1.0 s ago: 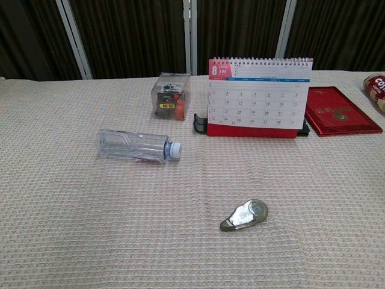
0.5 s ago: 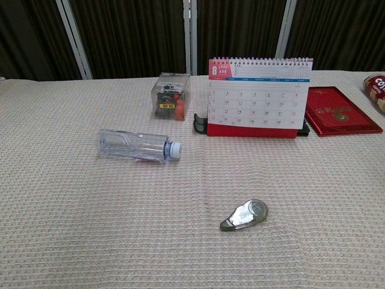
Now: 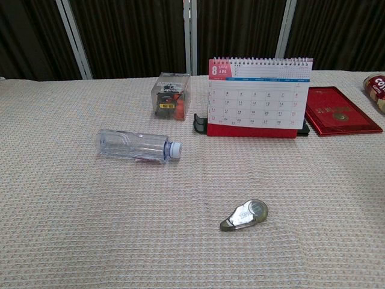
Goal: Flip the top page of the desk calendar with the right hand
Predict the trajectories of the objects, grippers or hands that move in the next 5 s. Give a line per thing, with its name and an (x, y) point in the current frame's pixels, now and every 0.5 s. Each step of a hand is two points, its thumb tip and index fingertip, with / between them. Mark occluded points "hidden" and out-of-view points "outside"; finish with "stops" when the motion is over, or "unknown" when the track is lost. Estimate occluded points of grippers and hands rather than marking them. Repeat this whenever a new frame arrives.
desk calendar with red base: (259, 98) (259, 98) (259, 98) (259, 98) (258, 97) (253, 97) (243, 95) (245, 91) (245, 90) (245, 95) (245, 97)
black plastic holder: (251, 125) (251, 125) (251, 125) (251, 125) (251, 125) (247, 125) (239, 124) stops
black robot hand: outside (330, 98)/(348, 124) (295, 122)/(305, 133) (291, 122)/(298, 132) (284, 121)/(290, 130) (265, 116)/(269, 123) (241, 96)/(246, 104) (242, 35)/(250, 45) (279, 1)/(274, 13) (288, 39)/(289, 46) (283, 44)/(286, 52)

